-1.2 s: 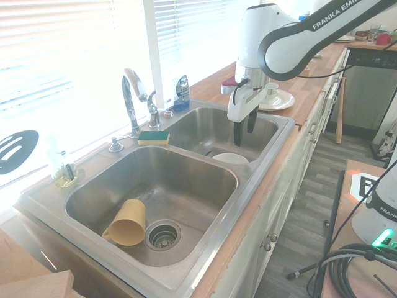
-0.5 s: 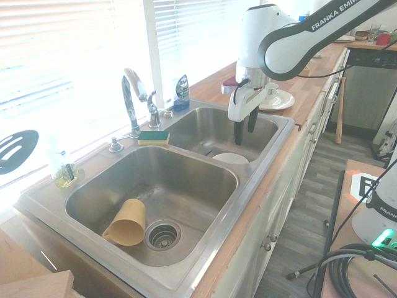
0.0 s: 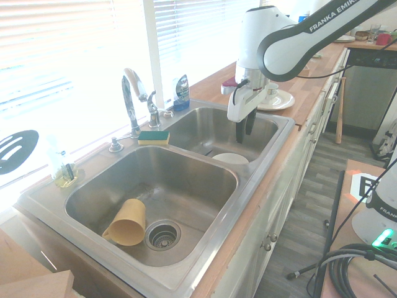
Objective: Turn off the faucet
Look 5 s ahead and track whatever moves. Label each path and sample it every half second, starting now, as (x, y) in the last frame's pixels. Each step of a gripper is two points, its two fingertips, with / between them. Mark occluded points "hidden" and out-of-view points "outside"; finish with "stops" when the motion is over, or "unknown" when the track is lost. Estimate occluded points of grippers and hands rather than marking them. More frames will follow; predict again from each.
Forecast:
robot gripper: (239, 143)/(248, 135) (241, 141)/(245, 137) (233, 134)/(235, 134) (203, 118)/(204, 117) (168, 97)/(170, 96) (152, 88)/(154, 86) (150, 92)/(152, 91) (151, 93)/(153, 92) (154, 105)/(155, 104) (158, 112)/(160, 111) (177, 121)/(179, 120)

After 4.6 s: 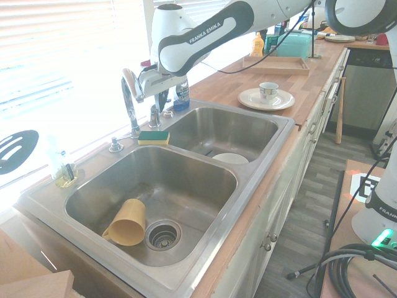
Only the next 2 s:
robot gripper: (159, 113)/(161, 112) (182, 123)/(183, 123) (205, 129)/(207, 128) (223, 128)/(225, 127) (228, 129)/(230, 129)

